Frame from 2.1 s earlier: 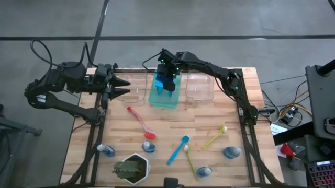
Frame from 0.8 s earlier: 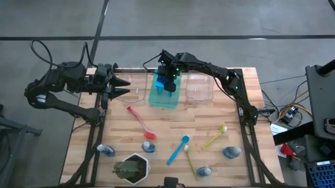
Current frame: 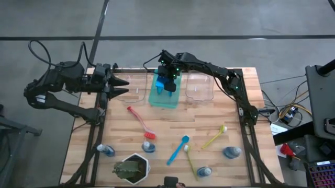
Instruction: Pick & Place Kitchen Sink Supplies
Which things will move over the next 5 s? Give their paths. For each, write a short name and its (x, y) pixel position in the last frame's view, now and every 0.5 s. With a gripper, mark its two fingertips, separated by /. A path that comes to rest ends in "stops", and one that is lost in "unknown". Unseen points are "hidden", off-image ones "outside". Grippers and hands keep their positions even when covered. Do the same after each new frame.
robot's left gripper: (129, 83)/(129, 89) (128, 83)/(128, 89) (128, 83)/(128, 89) (128, 83)/(128, 89) (128, 83)/(128, 89) (128, 83)/(128, 89) (128, 83)/(128, 89) (128, 81)/(129, 87) (129, 81)/(130, 86) (130, 82)/(131, 87) (130, 90)/(131, 95)
robot's right gripper: (164, 86)/(164, 78) (165, 88)/(165, 79) (164, 87)/(165, 78) (164, 87)/(164, 78) (164, 86)/(165, 76) (163, 85)/(164, 74) (161, 81)/(163, 71) (159, 82)/(161, 74) (159, 93)/(160, 84) (163, 112)/(162, 101) (160, 125)/(162, 116)

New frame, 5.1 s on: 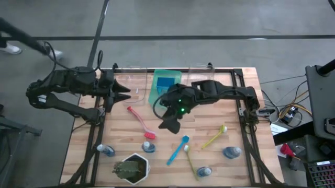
robot's left gripper: (130, 91)/(131, 96) (130, 91)/(131, 97) (130, 92)/(131, 97) (132, 94)/(133, 98) (131, 95)/(131, 100) (128, 97)/(127, 103) stops
robot's right gripper: (160, 127)/(162, 119) (163, 137)/(168, 131) (170, 143)/(173, 134) (175, 143)/(180, 135) (177, 142)/(184, 136) (183, 151)/(190, 146) (184, 157)/(192, 153) stops

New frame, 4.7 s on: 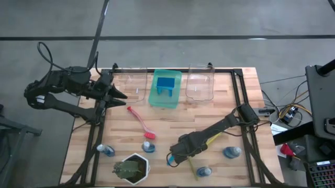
green dish brush: (191, 162) (191, 162) (191, 162) (188, 159) (185, 150) (183, 131) (186, 104) (198, 75) (202, 77) (202, 81) (200, 85)
robot's right gripper: (185, 158)/(192, 155) (185, 158)/(191, 155) (187, 157)/(188, 156) (185, 154)/(185, 154) (182, 146)/(182, 146) (175, 126)/(176, 126) (182, 95)/(183, 95) (196, 69)/(196, 69) (199, 72)/(199, 72) (198, 77)/(198, 77) (198, 81)/(198, 81)

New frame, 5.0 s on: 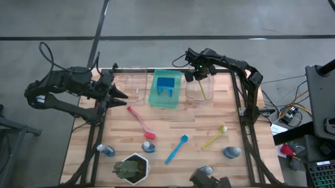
green dish brush: (200, 85) (199, 86) (198, 87) (198, 89) stops
robot's right gripper: (197, 81)/(198, 80) (196, 83)/(197, 83) (196, 84)/(197, 83) (196, 85)/(198, 84) (193, 84)/(195, 83) (186, 83)/(188, 82) (174, 102)/(175, 100) (163, 123)/(164, 120) (164, 135)/(163, 127) (171, 140)/(168, 132) (178, 145)/(175, 138)

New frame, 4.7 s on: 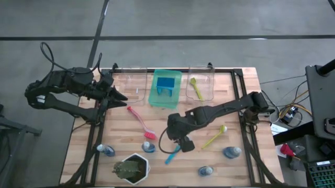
blue dish brush: (177, 149) (177, 149) (177, 149) (177, 149) (177, 149) (176, 148) (176, 148) (174, 142) (182, 134) (185, 128) (188, 110)
robot's right gripper: (174, 143)/(171, 135) (180, 145)/(177, 138) (180, 147)/(176, 141) (177, 151)/(173, 145) (177, 151)/(173, 145) (176, 150)/(174, 146) (175, 148)/(175, 147) (174, 143)/(173, 141) (182, 136)/(181, 135) (185, 131)/(185, 129) (182, 123)/(182, 121)

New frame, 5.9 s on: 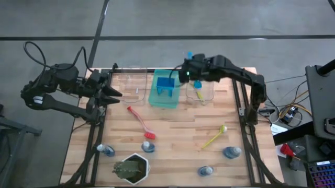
blue dish brush: (194, 72) (198, 68) (201, 73) (201, 75) (200, 75) (199, 78) (200, 82) (201, 86) stops
robot's right gripper: (193, 72)/(195, 72) (199, 71)/(201, 71) (199, 78)/(201, 78) (200, 80)/(202, 80) (197, 78)/(198, 78) (197, 80)/(199, 80) (199, 85)/(201, 85) (199, 87)/(201, 86) (193, 90)/(196, 89) (194, 98)/(195, 97) (195, 114)/(196, 112)

